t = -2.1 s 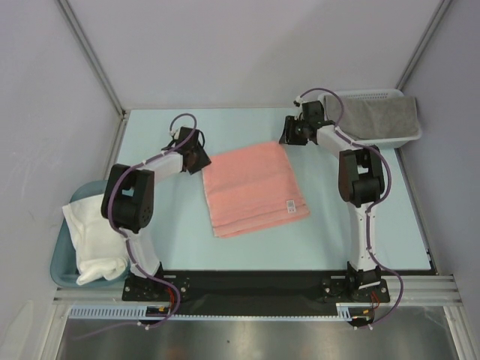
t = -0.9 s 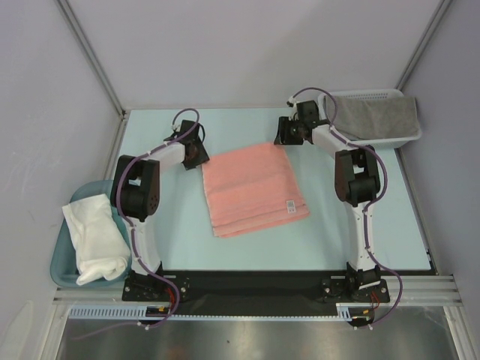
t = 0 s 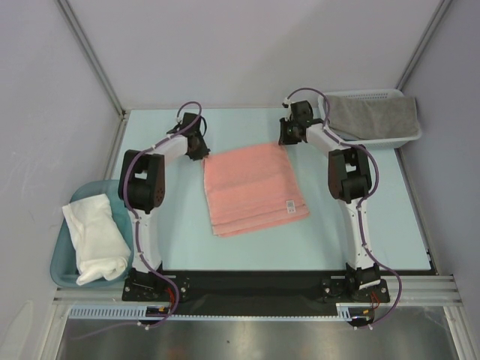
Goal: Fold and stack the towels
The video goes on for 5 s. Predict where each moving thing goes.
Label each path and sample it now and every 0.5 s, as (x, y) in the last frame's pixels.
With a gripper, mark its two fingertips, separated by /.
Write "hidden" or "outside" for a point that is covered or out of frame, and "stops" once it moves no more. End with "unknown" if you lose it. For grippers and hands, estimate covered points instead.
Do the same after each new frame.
pink towel: (253, 188) (255, 186) (258, 184) (258, 184) (258, 184) (258, 184) (258, 183) (257, 179) (255, 171) (255, 173) (256, 183)
robot's left gripper: (203, 158)/(206, 156) (205, 152)/(207, 151) (205, 151)/(213, 148) (210, 153)/(219, 150) (210, 154)/(219, 152) (211, 151)/(220, 150) (214, 150)/(216, 150) (214, 143)/(214, 143) (210, 130)/(210, 130) (210, 144)/(210, 144) (210, 165)/(210, 165)
robot's right gripper: (280, 143)/(281, 143) (288, 142)/(288, 142) (294, 140)/(294, 140) (294, 140)/(294, 140) (294, 140)/(294, 140) (294, 140)/(294, 140) (294, 140)/(294, 140) (293, 137)/(293, 137) (296, 124)/(296, 124) (302, 135)/(302, 135) (304, 153)/(304, 153)

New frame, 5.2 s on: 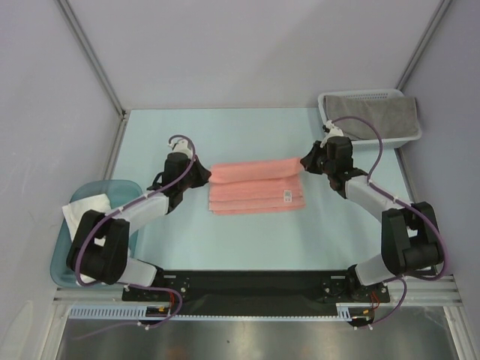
pink towel: (257, 186) (257, 187) (257, 188) (257, 188) (257, 188) (257, 188) (257, 188) (257, 188) (257, 189) (271, 175) (300, 138)
robot's left gripper: (210, 173)/(210, 173) (209, 179)/(209, 179) (210, 188)/(210, 188) (209, 197)/(211, 196) (204, 191)/(210, 190) (213, 203)/(215, 203) (213, 207)/(214, 207) (213, 207)/(215, 207) (215, 195)/(217, 194) (206, 170)/(209, 170) (204, 178)/(207, 178)
robot's right gripper: (303, 160)/(303, 160) (304, 171)/(304, 171) (305, 179)/(305, 179) (304, 186)/(309, 187) (303, 184)/(310, 186) (300, 183)/(307, 185) (298, 180)/(314, 184) (289, 184)/(301, 185) (294, 186)/(295, 186) (302, 152)/(303, 151) (323, 108)/(324, 108)

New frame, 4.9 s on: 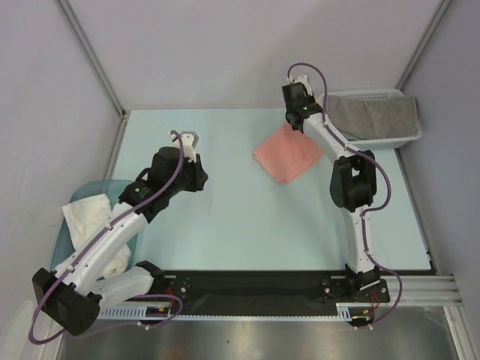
pink towel: (294, 145) (315, 118) (323, 107) (334, 96) (347, 87) (364, 85) (366, 104) (367, 113) stops
robot's left gripper: (203, 176)/(206, 176) (206, 179)/(209, 180) (206, 181)/(209, 181) (207, 181)/(209, 182) (207, 182)/(209, 182) (207, 183)/(210, 184) (209, 185)/(211, 186) (207, 185)/(211, 185) (131, 183)/(137, 177) (108, 221)/(112, 213) (107, 225)/(107, 223)
robot's right gripper: (318, 116)/(319, 116) (329, 89)/(330, 89) (340, 78)/(341, 77) (351, 70)/(352, 70) (372, 58)/(373, 58) (397, 58)/(398, 58) (389, 91)/(407, 93) (367, 87)/(391, 95) (257, 115)/(281, 114) (236, 138)/(259, 134) (237, 148)/(259, 144)

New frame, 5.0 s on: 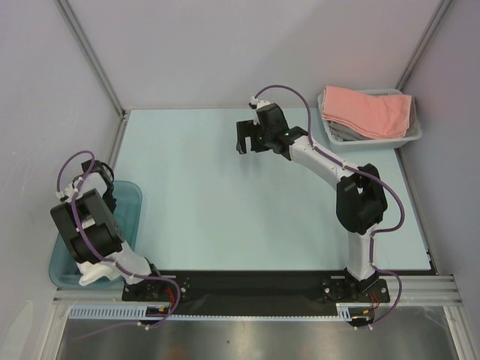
white towel: (95, 241) (90, 192) (134, 131) (241, 169) (241, 168) (242, 168) (243, 168) (245, 168) (243, 166) (243, 164) (245, 162)
robot's left gripper: (106, 223)/(106, 223) (78, 172)/(78, 172) (130, 97)/(130, 97) (237, 170)/(245, 171) (205, 148)/(216, 145) (205, 167)/(215, 164) (210, 165)/(217, 163) (214, 162)/(214, 162) (213, 160)/(213, 160) (206, 148)/(206, 148) (202, 157)/(203, 157)
robot's right gripper: (237, 148)/(259, 144) (234, 146)/(256, 142) (244, 138)/(267, 134) (290, 134)/(315, 138) (268, 146)/(289, 148) (266, 159)/(280, 160) (273, 157)/(278, 158) (273, 157)/(282, 158) (277, 160)/(279, 160) (287, 154)/(287, 154) (299, 132)/(299, 132)

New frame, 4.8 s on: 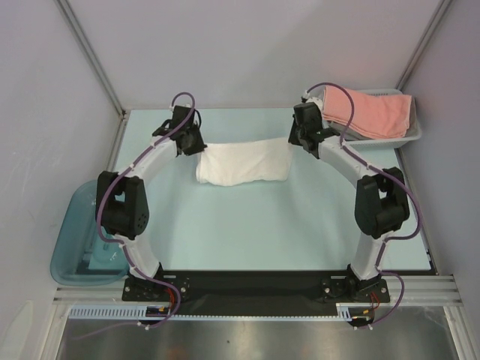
white towel: (245, 161) (247, 164) (249, 166) (249, 166) (250, 166) (250, 161) (252, 148) (244, 140) (241, 143) (242, 146) (238, 156)
robot's left gripper: (202, 150)/(202, 150) (205, 158)/(207, 157) (208, 165)/(215, 163) (215, 164)/(220, 162) (215, 166)/(219, 165) (216, 162)/(216, 162) (203, 127)/(203, 127) (149, 98)/(149, 98) (135, 68)/(135, 68) (178, 40)/(178, 40) (184, 68)/(184, 68)
robot's right gripper: (295, 137)/(295, 137) (301, 136)/(301, 136) (301, 140)/(301, 140) (301, 139)/(301, 139) (302, 141)/(302, 141) (303, 139)/(303, 139) (308, 113)/(308, 113) (352, 81)/(352, 81) (376, 58)/(376, 58) (319, 36)/(319, 36) (290, 58)/(290, 58)

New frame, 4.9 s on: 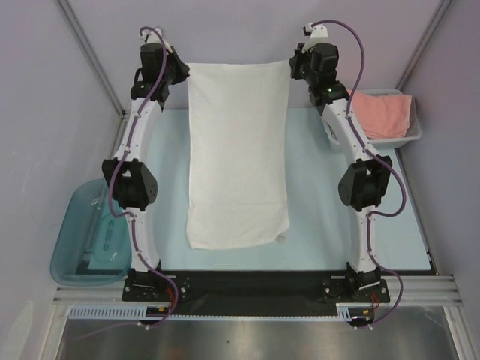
white towel: (238, 155) (238, 157) (238, 161) (238, 166) (237, 168) (237, 169) (237, 171) stops
robot's left gripper: (187, 67)/(187, 67) (189, 83)/(189, 83) (194, 125)/(194, 125) (190, 145)/(190, 145) (190, 157)/(190, 157) (188, 163)/(188, 163) (187, 176)/(187, 176) (186, 176)/(186, 176) (184, 165)/(184, 165) (187, 186)/(187, 186) (187, 201)/(192, 198)
robot's right gripper: (291, 60)/(291, 60) (289, 74)/(289, 74) (292, 114)/(292, 114) (286, 141)/(286, 141) (289, 149)/(289, 149) (291, 156)/(291, 156) (289, 165)/(289, 165) (289, 164)/(289, 164) (292, 150)/(292, 150) (290, 174)/(290, 174) (287, 191)/(290, 191)

